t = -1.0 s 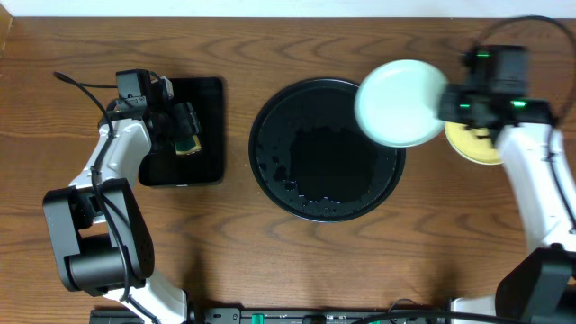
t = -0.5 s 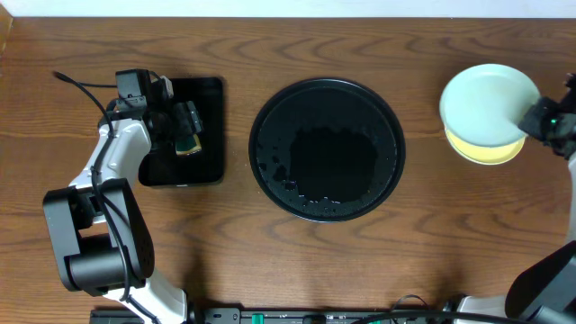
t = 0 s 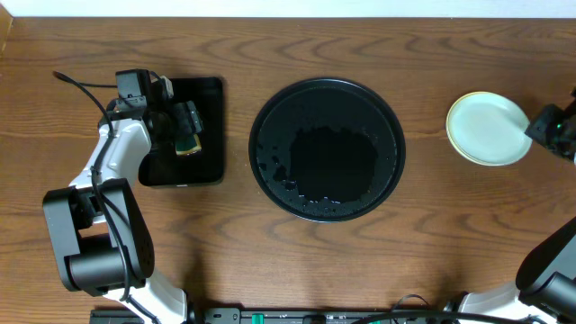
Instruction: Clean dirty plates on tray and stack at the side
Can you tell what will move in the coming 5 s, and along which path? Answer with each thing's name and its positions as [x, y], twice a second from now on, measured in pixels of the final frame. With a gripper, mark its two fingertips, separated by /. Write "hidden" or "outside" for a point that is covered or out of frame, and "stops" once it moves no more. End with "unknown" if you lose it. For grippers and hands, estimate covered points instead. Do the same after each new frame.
robot's right gripper: [534, 124]/[549, 134] [485, 118]/[508, 129] [415, 117]/[453, 116] [410, 118]/[447, 115] [425, 100]/[470, 92] [444, 183]/[521, 142] [457, 223]/[544, 202] [431, 181]/[494, 168] [423, 185]/[475, 179] stops

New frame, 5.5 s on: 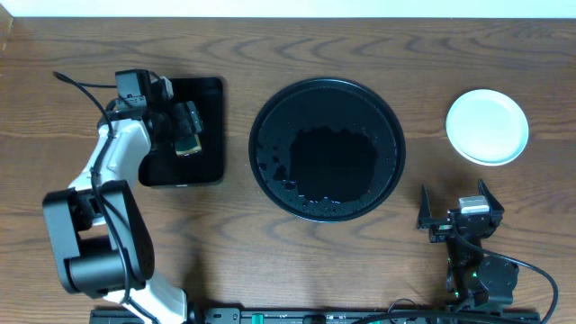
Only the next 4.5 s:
robot's left gripper: [172, 129]/[202, 119] [126, 84]/[169, 78] [83, 140]/[142, 137] [137, 178]/[183, 177] [147, 168]/[192, 171] [164, 184]/[202, 182] stops

